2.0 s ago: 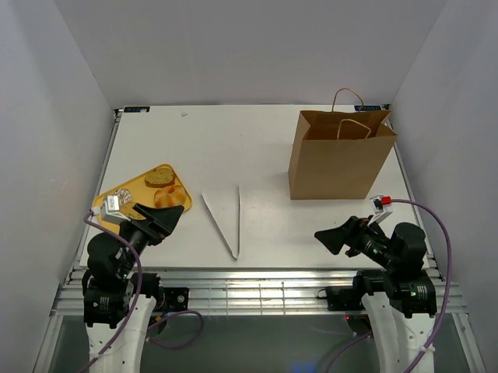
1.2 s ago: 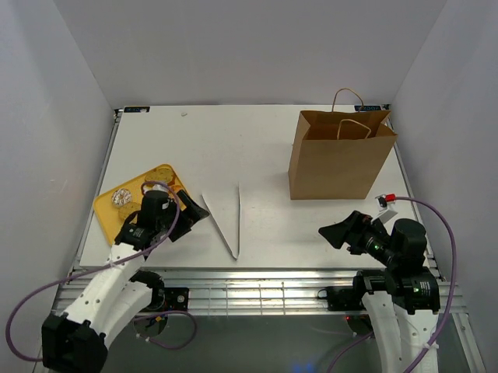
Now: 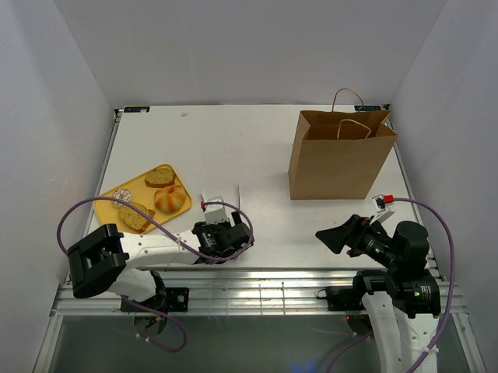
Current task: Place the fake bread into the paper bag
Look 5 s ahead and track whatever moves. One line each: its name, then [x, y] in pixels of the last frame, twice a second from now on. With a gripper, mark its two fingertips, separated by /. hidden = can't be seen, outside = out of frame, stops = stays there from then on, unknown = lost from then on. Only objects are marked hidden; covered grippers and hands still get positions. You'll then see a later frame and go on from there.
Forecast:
metal tongs: [226, 221] [226, 221] [226, 219] [221, 217] [221, 200] [228, 176] [232, 176] [229, 181] [233, 174] stops
robot's left gripper: [216, 237]/[239, 231] [221, 234]/[245, 231] [216, 230]/[239, 226] [217, 225]/[230, 223] [220, 207]/[228, 205] [222, 185]/[232, 182] [225, 189]/[233, 181] [224, 194]/[231, 185] [228, 187]/[235, 178] [227, 186]/[234, 177] [225, 188]/[231, 179]
robot's right gripper: [317, 232]/[332, 232] [317, 232]/[332, 232] [317, 233]/[331, 231] [317, 232]/[331, 231] [317, 230]/[332, 229] [328, 192]/[348, 200] [348, 145]/[363, 167] [338, 131]/[350, 149] [344, 115]/[354, 131] [342, 112]/[348, 125] [345, 110]/[349, 120]

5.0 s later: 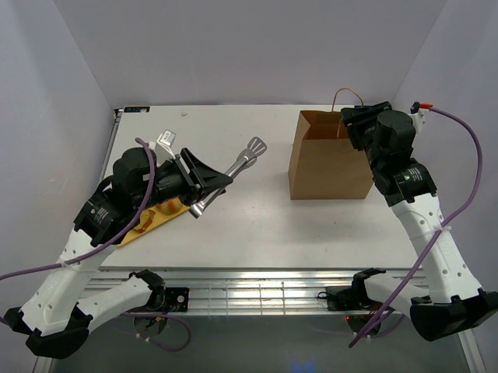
metal tongs: [230, 176] [230, 176] [225, 175] [216, 174] [204, 174] [203, 170] [182, 181] [170, 200] [167, 209] [167, 205] [165, 202]
brown paper bag: [338, 154] [338, 153] [322, 154] [284, 159] [270, 163] [267, 163] stops
robot's left gripper: [225, 188]/[232, 179] [225, 188]/[232, 178] [220, 187]/[226, 178] [215, 184]/[220, 174] [201, 185]/[204, 176] [193, 190]/[197, 179] [190, 184]/[197, 174] [168, 210]/[174, 198] [167, 225]/[174, 211] [166, 220]/[174, 204] [166, 217]/[173, 202]
robot's right gripper: [345, 110]/[349, 120] [342, 111]/[345, 116] [312, 91]/[312, 91] [273, 110]/[273, 110] [290, 142]/[291, 142] [293, 116]/[294, 117] [292, 129]/[295, 129] [290, 131]/[293, 131] [287, 132]/[291, 133] stops

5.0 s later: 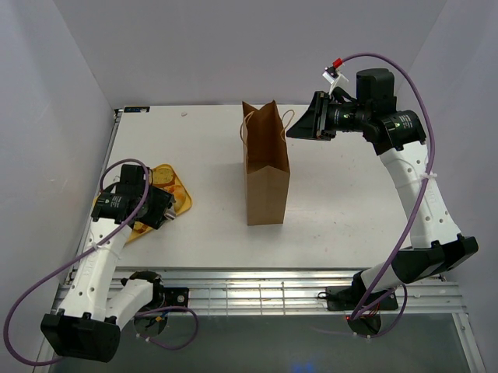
metal tongs: [165, 202] [167, 204] [166, 205] [165, 203] [164, 178] [174, 119] [189, 107] [225, 130] [226, 149] [225, 157] [223, 158]
round golden bun: [170, 198] [169, 198] [168, 198] [169, 193] [174, 158] [206, 75] [234, 57] [279, 96] [273, 119] [269, 129] [267, 133]
robot's left gripper: [166, 217]/[173, 201] [169, 219]/[176, 204] [171, 214]/[175, 206] [169, 218]/[173, 209] [162, 190]/[166, 181] [169, 128]/[173, 120] [186, 118]/[187, 111] [220, 140]/[222, 133] [222, 160]/[225, 153] [222, 166]/[225, 160] [219, 170]/[225, 162]
robot's right gripper: [286, 133]/[290, 134] [286, 133]/[290, 134] [287, 133]/[290, 134] [288, 136]/[292, 137] [287, 136]/[292, 137] [286, 130]/[292, 132] [285, 122]/[290, 126] [281, 117]/[287, 121] [285, 117]/[287, 119] [291, 117]/[293, 118] [291, 116]/[293, 117]

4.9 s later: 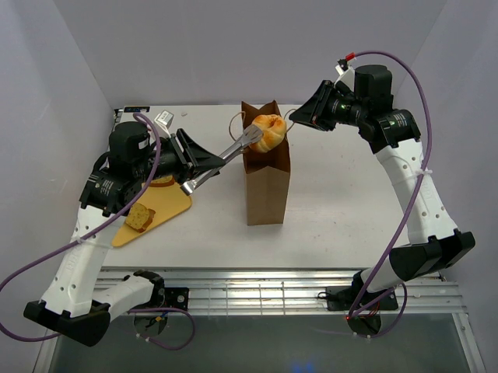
metal tongs: [223, 158] [223, 157] [221, 158] [220, 157] [205, 136] [186, 111] [171, 156] [164, 182] [160, 186] [159, 189] [156, 188]
round golden bun: [267, 133] [266, 132] [266, 134] [267, 147] hidden hidden hidden hidden hidden hidden hidden
robot's left gripper: [219, 170]/[225, 162] [218, 170]/[224, 161] [216, 172]/[223, 162] [215, 172]/[222, 162] [205, 158]/[212, 149] [185, 121]/[191, 111] [169, 168]/[177, 156] [164, 194]/[169, 181] [159, 194]/[161, 180] [162, 200]/[163, 187] [156, 195]/[156, 184]
robot's right gripper: [291, 116]/[293, 118] [291, 116]/[293, 118] [292, 116]/[294, 117] [294, 116]/[296, 117] [294, 116]/[296, 117] [293, 117]/[295, 118] [291, 121]/[293, 123] [290, 126]/[293, 127] stops

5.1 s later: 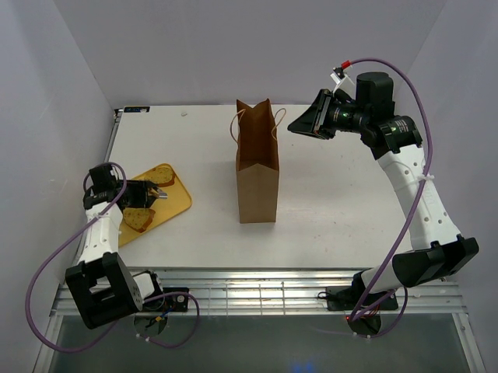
metal tongs: [156, 188] [156, 187] [152, 182] [147, 137] [156, 101] [204, 106] [214, 136] [214, 148] [213, 159] [212, 152] [206, 133]
bread slice: [160, 177] [160, 177] [156, 172] [167, 105] [193, 51] [245, 71] [258, 98] [258, 115] [257, 131] [258, 145] hidden
robot's left gripper: [157, 194]/[157, 185] [159, 192]/[159, 185] [154, 186]/[154, 180] [151, 142]/[151, 137] [156, 109]/[156, 103] [209, 112]/[210, 106] [217, 144]/[217, 139] [216, 157]/[217, 152] [215, 170]/[217, 161] [213, 170]/[216, 160] [209, 142]/[211, 133]
robot's right gripper: [289, 127]/[291, 128] [289, 127]/[291, 128] [289, 126]/[291, 128] [288, 122]/[290, 123] [288, 118]/[290, 120] [287, 113]/[292, 117] [281, 113]/[287, 117] [274, 116]/[277, 118] [276, 115]/[278, 116] stops

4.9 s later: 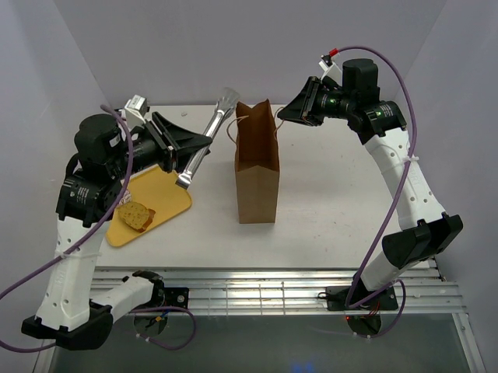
metal tongs: [209, 136] [191, 117] [171, 180] [137, 182] [110, 182] [110, 184] [113, 186] [116, 188] [120, 189] [116, 184] [115, 183]
robot's left gripper: [209, 148]/[212, 139] [192, 129]/[195, 119] [171, 186]/[175, 175] [147, 187]/[149, 179] [115, 186]/[116, 177] [116, 187]/[118, 177] [119, 191]/[121, 181] [121, 192]/[124, 181] [124, 191]/[126, 181] [122, 186]/[124, 176] [121, 185]/[123, 175]
robot's right gripper: [278, 115]/[280, 116] [278, 115]/[280, 116] [276, 120]/[278, 121] [273, 124]/[274, 125] stops

